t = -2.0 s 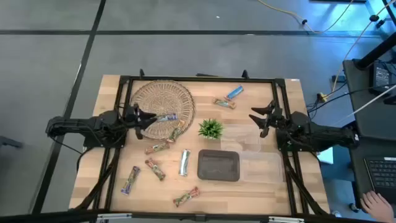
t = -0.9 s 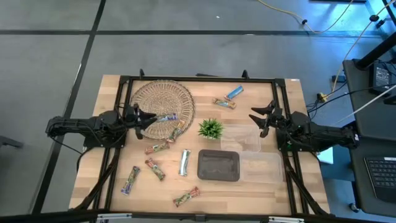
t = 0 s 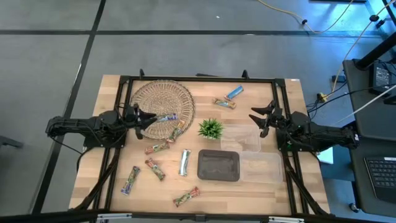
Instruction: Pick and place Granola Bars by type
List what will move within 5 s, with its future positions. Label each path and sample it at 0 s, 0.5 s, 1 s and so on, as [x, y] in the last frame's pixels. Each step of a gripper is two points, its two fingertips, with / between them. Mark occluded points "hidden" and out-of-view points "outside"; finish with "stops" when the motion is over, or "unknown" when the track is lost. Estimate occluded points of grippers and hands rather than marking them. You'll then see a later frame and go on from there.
robot's left gripper: [157, 116]/[157, 119] [157, 116]/[157, 119] [157, 116]/[157, 119] [157, 115]/[157, 119] [153, 107]/[155, 110] [154, 108]/[155, 110] [155, 109]/[157, 111] [159, 106]/[161, 109] [165, 104]/[167, 107] [164, 98]/[167, 101] [164, 98]/[167, 101]
robot's right gripper: [249, 115]/[251, 109] [249, 115]/[251, 109] [249, 115]/[251, 109] [250, 113]/[252, 107] [250, 110]/[253, 105] [251, 110]/[253, 104] [251, 108]/[255, 103] [252, 107]/[256, 102] [252, 107]/[255, 102] [244, 103]/[247, 98] [235, 100]/[238, 94]

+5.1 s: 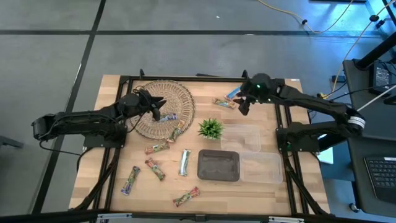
tan granola bar: [225, 103] [224, 103] [224, 103] [225, 102] [226, 100] [233, 100] [240, 123] [242, 140] [237, 142] stops
robot's right gripper: [233, 101]/[236, 95] [230, 104]/[232, 99] [228, 107]/[230, 102] [229, 107]/[230, 104] [231, 107]/[232, 106] [237, 105]/[238, 104] [249, 131]/[249, 130] [248, 139]/[249, 138] [245, 142]/[246, 140] [245, 143]/[246, 140] [236, 130]/[238, 124]

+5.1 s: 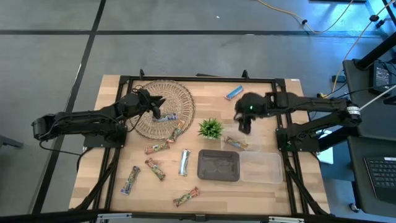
blue granola bar: [234, 93] [234, 93] [234, 93] [234, 93] [234, 93] [234, 93] [234, 93] [234, 94] [235, 95] [236, 100] [236, 107]
robot's right gripper: [235, 120]/[237, 113] [237, 86]/[242, 82] [232, 85]/[237, 82] [230, 90]/[232, 84] [230, 93]/[231, 82] [233, 98]/[233, 88] [233, 100]/[232, 90] [233, 101]/[232, 94] [234, 100]/[233, 98] [233, 96]/[233, 93] [232, 111]/[232, 108]

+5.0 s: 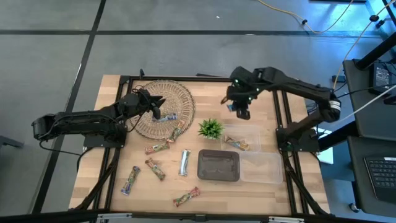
blue granola bar: [236, 107] [245, 136] [256, 149] [257, 155] [258, 161] [260, 167] stops
robot's left gripper: [163, 97]/[166, 100] [163, 97]/[166, 100] [164, 98]/[166, 101] [164, 99]/[167, 102] [164, 99]/[167, 102] [164, 99]/[167, 102] [166, 102]/[168, 105] [166, 102]/[168, 104] [166, 101]/[168, 105] [165, 99]/[169, 104] [165, 105]/[169, 113]
robot's right gripper: [232, 111]/[232, 108] [243, 140]/[243, 137] [247, 147]/[249, 144] [253, 163]/[255, 160] [254, 164]/[255, 161] [256, 169]/[259, 163] [251, 165]/[254, 158] [246, 152]/[249, 144] [241, 142]/[244, 134] [243, 135]/[245, 127] [242, 133]/[244, 125]

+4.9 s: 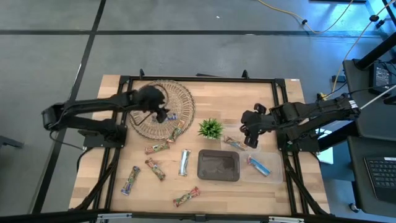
purple granola bar: [165, 118] [165, 118] [165, 118] [165, 118] [170, 118] [186, 127] [205, 147] [218, 160] [217, 163] stops
robot's left gripper: [165, 104]/[170, 111] [167, 111]/[169, 119] [166, 114]/[167, 122] [166, 117]/[167, 120] [171, 116]/[172, 118] [187, 127]/[187, 130] [207, 147]/[207, 150] [218, 159]/[218, 162] [216, 163]/[217, 165] stops

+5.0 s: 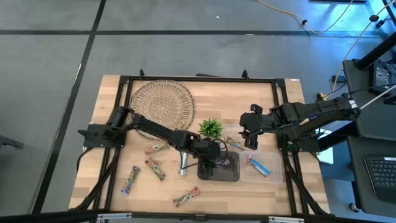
tan granola bar: [176, 131] [176, 131] [176, 131] [176, 131] [176, 131] [175, 131] hidden [199, 134] stops
robot's left gripper: [215, 160]/[216, 167] [192, 130]/[194, 138] [166, 117]/[172, 122] [176, 123]/[181, 127] [176, 129]/[181, 133] [178, 130]/[179, 132] [191, 124]/[192, 125] [203, 133]/[203, 135] stops
robot's right gripper: [239, 133]/[241, 125] [239, 133]/[241, 125] [238, 130]/[241, 122] [236, 130]/[239, 122] [236, 130]/[239, 122] [234, 130]/[236, 122] [222, 141]/[223, 132] [213, 145]/[213, 134] [201, 146]/[202, 131] [196, 149]/[195, 137] [195, 144]/[195, 140]

